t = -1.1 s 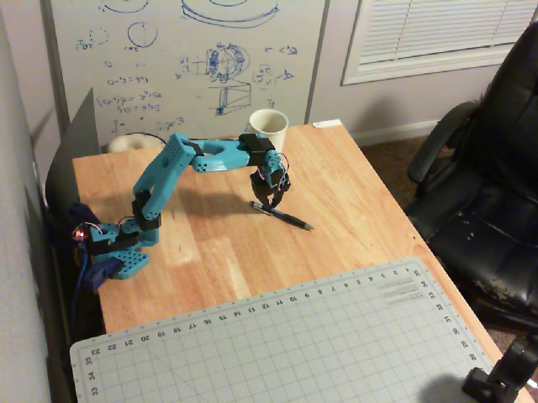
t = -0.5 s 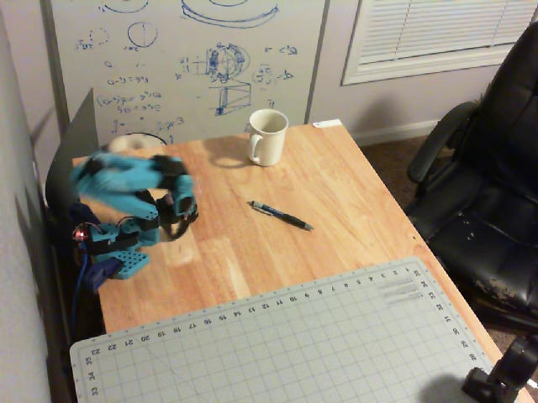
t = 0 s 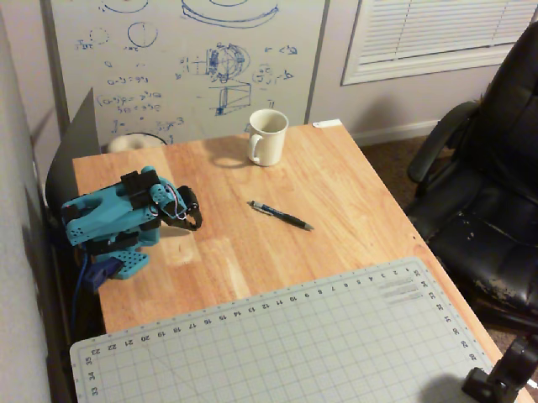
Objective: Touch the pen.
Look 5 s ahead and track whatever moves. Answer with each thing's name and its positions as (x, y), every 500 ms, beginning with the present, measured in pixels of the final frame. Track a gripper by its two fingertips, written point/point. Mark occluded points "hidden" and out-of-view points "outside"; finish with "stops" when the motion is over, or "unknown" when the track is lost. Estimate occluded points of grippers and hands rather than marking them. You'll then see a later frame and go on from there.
black gripper: (193, 229)/(197, 228) (200, 222)/(203, 221) (218, 204)/(221, 202) (242, 195)/(246, 193) (264, 202)/(268, 200) (270, 208)/(275, 206) (270, 210)/(274, 209) (273, 209)/(277, 207) (278, 205)/(282, 203) stops

